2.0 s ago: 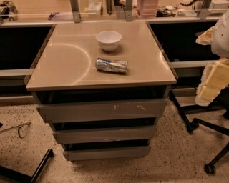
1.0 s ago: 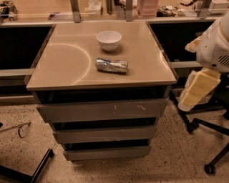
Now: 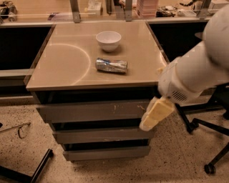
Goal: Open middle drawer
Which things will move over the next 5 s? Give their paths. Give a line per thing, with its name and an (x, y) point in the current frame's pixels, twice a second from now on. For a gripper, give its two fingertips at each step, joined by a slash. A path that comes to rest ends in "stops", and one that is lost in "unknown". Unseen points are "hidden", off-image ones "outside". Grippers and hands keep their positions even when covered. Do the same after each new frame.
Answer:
robot gripper: (144, 129)/(158, 70) (123, 143)/(138, 91) (118, 151)/(133, 98) (109, 166)/(125, 113) (103, 174)/(121, 121) (102, 172)/(120, 124) (101, 170)/(123, 130) (101, 168)/(124, 129) (101, 166)/(123, 129) (100, 164)/(122, 130) (101, 161)/(122, 130)

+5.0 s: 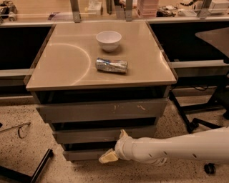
gray wooden drawer: (104, 133) (104, 133) (104, 133) (104, 133) (104, 133) (104, 133) (104, 134) (104, 138) (104, 138) (105, 140) (105, 143)
robot gripper: (101, 161)/(122, 130) (101, 153)/(123, 125) (102, 149)/(123, 123) (100, 147)/(120, 121) (98, 146)/(118, 121) (98, 149)/(117, 122) (98, 152)/(116, 124) (98, 158)/(116, 129) (96, 162)/(115, 132) (97, 170)/(116, 137) (98, 176)/(118, 142)

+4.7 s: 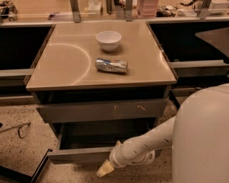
gray wooden drawer: (105, 143) (105, 143) (105, 144) (105, 145) (105, 147) (105, 148) (105, 149) (106, 156) stops
robot gripper: (98, 175)/(118, 142) (98, 176)/(118, 142) (97, 178)/(118, 143) (97, 181)/(118, 146) (98, 182)/(118, 150) (96, 182)/(116, 152) (94, 182)/(114, 154) (97, 182)/(117, 167) (102, 182)/(123, 159) (110, 181)/(135, 153) (127, 176)/(157, 152)

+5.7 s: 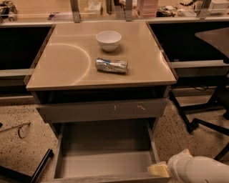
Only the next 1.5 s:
robot gripper: (149, 169)/(187, 150) (151, 164)/(190, 145) (153, 160)/(194, 139) (155, 156)/(196, 135)

